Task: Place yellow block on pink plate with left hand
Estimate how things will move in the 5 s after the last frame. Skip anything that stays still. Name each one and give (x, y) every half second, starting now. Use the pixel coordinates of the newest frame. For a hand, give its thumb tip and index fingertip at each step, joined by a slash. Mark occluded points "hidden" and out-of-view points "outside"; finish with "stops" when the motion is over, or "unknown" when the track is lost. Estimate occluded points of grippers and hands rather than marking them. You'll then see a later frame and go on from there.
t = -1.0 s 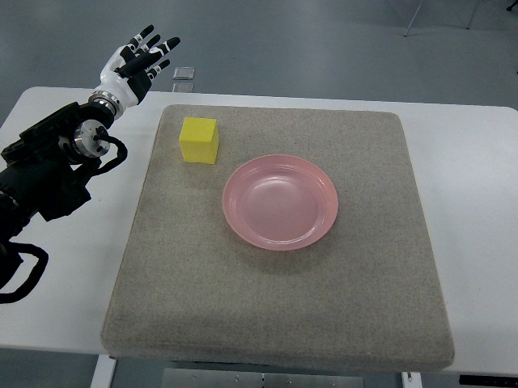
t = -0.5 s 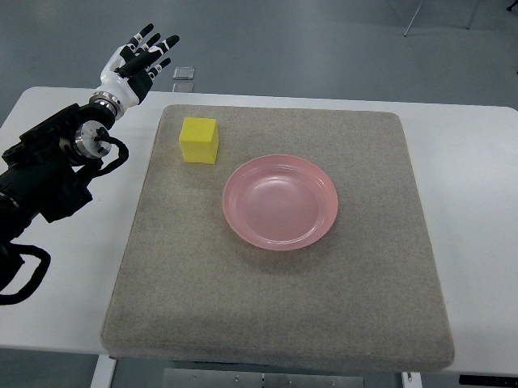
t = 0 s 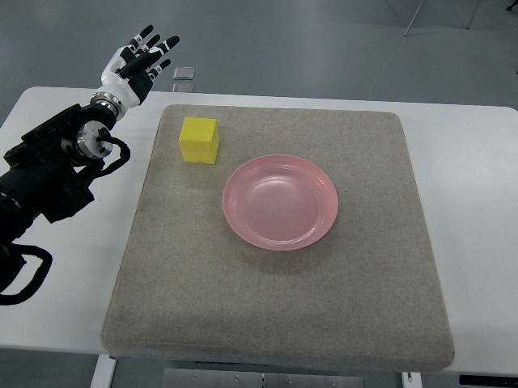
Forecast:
yellow block: (199, 141) (199, 141) (199, 141) (199, 141) (199, 141) (199, 141) (199, 141) (196, 141) (203, 134) (240, 138) (257, 164)
black and white robot hand: (178, 37)/(151, 26) (186, 51)/(159, 34) (218, 79)/(202, 37) (212, 107)/(226, 51) (197, 144)/(233, 97) (190, 149)/(222, 107) (195, 160)/(225, 118) (196, 156)/(217, 128) (205, 148)/(223, 122) (240, 153)/(262, 126) (255, 179)/(281, 154)

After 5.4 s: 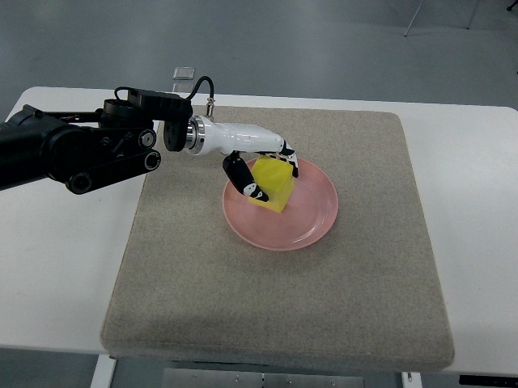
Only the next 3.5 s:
yellow block: (271, 184) (278, 188) (282, 191) stops
black and white robot hand: (267, 200)/(296, 176) (266, 207)/(307, 170) (254, 196)/(300, 149) (224, 158)/(262, 104) (190, 123)/(210, 65) (172, 94)/(160, 37) (161, 67)/(128, 35) (164, 61)/(136, 44)

